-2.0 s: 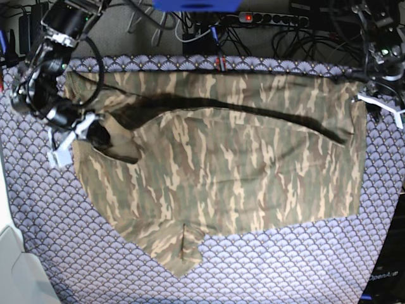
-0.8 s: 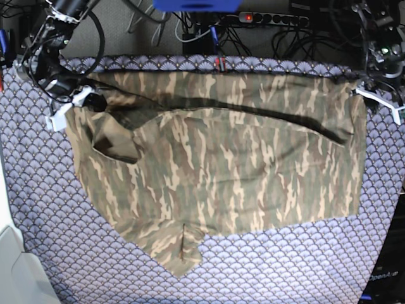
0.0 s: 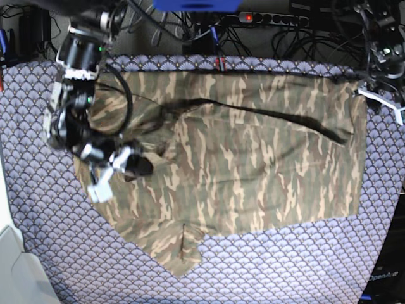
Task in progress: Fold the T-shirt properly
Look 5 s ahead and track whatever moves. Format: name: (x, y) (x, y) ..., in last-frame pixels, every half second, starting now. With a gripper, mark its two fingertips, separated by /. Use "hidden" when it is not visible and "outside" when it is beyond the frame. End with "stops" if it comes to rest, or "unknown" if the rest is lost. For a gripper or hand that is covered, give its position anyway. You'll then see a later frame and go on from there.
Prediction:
robot's left gripper: (394, 108)/(375, 113) outside/(403, 135) outside/(392, 199) (372, 194)/(355, 198) (367, 196)/(350, 201) (366, 193)/(349, 197) (361, 183)/(344, 187) (360, 177)/(343, 181) (360, 178)/(343, 182) (361, 183)/(344, 187) (359, 201)/(343, 206)
robot's right gripper: (149, 168)/(148, 168) (111, 184)/(110, 184) (111, 220)/(108, 221) (105, 206)/(102, 207) (107, 214)/(96, 217) (99, 217)/(87, 217) (79, 203)/(67, 201) (101, 205)/(90, 204) (105, 201)/(93, 202) (106, 201)/(104, 201) (106, 201)/(104, 201)

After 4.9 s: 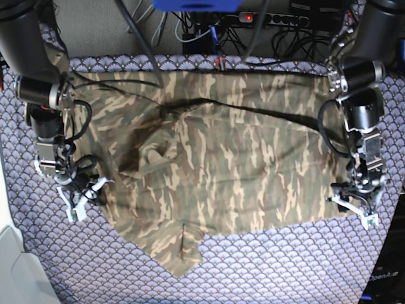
robot's left gripper: (360, 204)/(343, 209) (370, 190)/(354, 196) (366, 184)/(351, 190) (351, 185)/(351, 185) (359, 184)/(354, 186) (362, 182)/(347, 187) (362, 182)/(347, 187) (361, 180)/(346, 186) (349, 182)/(346, 183) (346, 177)/(345, 178) (346, 181)/(346, 181)

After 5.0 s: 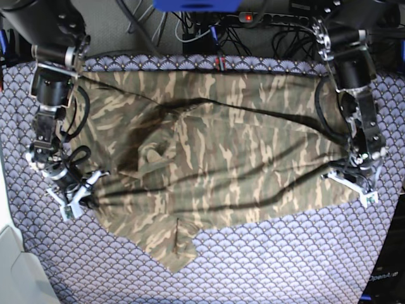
camouflage T-shirt: (212, 154) (208, 145) (206, 133) (205, 122) (205, 115) (205, 112) (204, 110) stops
robot's left gripper: (346, 181)/(346, 181) (352, 177)/(351, 177) (364, 166)/(363, 166) (372, 146)/(371, 146) (359, 119)/(358, 119) (361, 108)/(360, 108) (363, 101)/(359, 102) (365, 94)/(352, 96) stops
robot's right gripper: (99, 204)/(98, 205) (81, 190)/(79, 191) (73, 169)/(71, 169) (69, 140)/(67, 140) (69, 110)/(67, 110) (66, 102)/(65, 102) (69, 93)/(67, 93) (73, 83)/(66, 84) (43, 84)/(36, 84) (73, 141)/(53, 147) (125, 161)/(107, 169)

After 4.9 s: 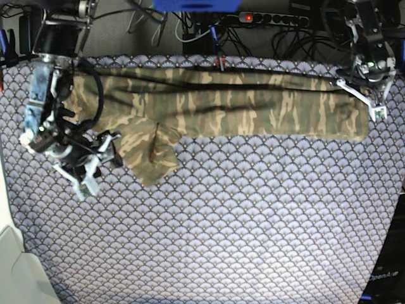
camouflage T-shirt: (204, 108) (204, 108) (204, 108) (204, 108) (207, 107) (210, 105) (210, 103) stops
robot's left gripper: (365, 91)/(353, 94) (365, 92)/(353, 94) (366, 100)/(354, 102) (366, 100)/(354, 103) (366, 100)/(354, 103) (371, 103)/(359, 106) (372, 104)/(360, 107) (372, 104)/(360, 106) (374, 106)/(361, 107) (392, 102)/(375, 103) (380, 123)/(361, 124)
robot's right gripper: (121, 164)/(102, 173) (140, 165)/(124, 171) (149, 163)/(134, 168) (139, 153)/(138, 154) (135, 153)/(133, 154) (109, 116)/(108, 117) (79, 106)/(77, 106) (85, 86)/(84, 87) (88, 78)/(86, 78) (91, 78)/(81, 79) (96, 77)/(85, 79)

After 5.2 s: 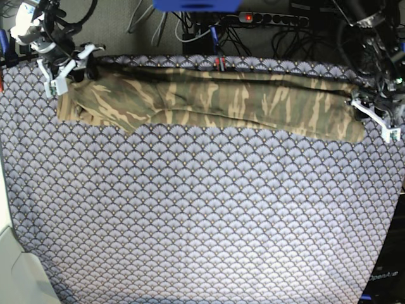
camouflage T-shirt: (209, 101) (208, 102) (208, 103) (207, 103) (197, 103) (176, 101) (165, 100) stops
robot's left gripper: (373, 116)/(355, 117) (358, 117)/(342, 119) (359, 116)/(343, 118) (350, 119)/(348, 119) (322, 141)/(319, 141) (222, 125)/(219, 123) (173, 108)/(171, 106) (184, 117)/(159, 95) (249, 121)/(249, 121) (252, 108)/(250, 108) (252, 108)/(250, 108)
robot's right gripper: (96, 77)/(85, 79) (96, 77)/(85, 79) (92, 78)/(81, 80) (92, 78)/(82, 80) (92, 78)/(81, 80) (92, 78)/(81, 80) (92, 78)/(81, 80) (92, 78)/(81, 80) (78, 86)/(67, 88) (66, 96)/(49, 99) (73, 97)/(52, 99)

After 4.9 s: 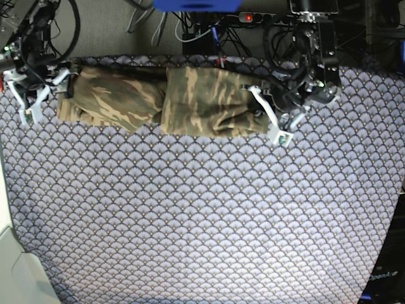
camouflage T-shirt: (165, 100) (165, 100) (165, 101) (168, 102) (166, 99) (177, 105) (188, 110) (184, 124) (180, 128) (206, 124) (221, 122)
robot's left gripper: (252, 108)/(250, 108) (252, 108)/(250, 108) (252, 108)/(250, 108) (252, 108)/(250, 108) (253, 109)/(250, 108) (253, 109)/(250, 108) (262, 111)/(260, 110) (274, 115)/(272, 114) (278, 114)/(276, 114) stops
robot's right gripper: (70, 95)/(49, 97) (79, 89)/(60, 89) (82, 96)/(65, 94) (85, 98)/(78, 97) (76, 94)/(73, 95) (116, 109)/(113, 110) (115, 124)/(111, 126) (97, 145)/(94, 146) (90, 151)/(86, 152) (161, 140)/(157, 142) (236, 108)/(234, 111)

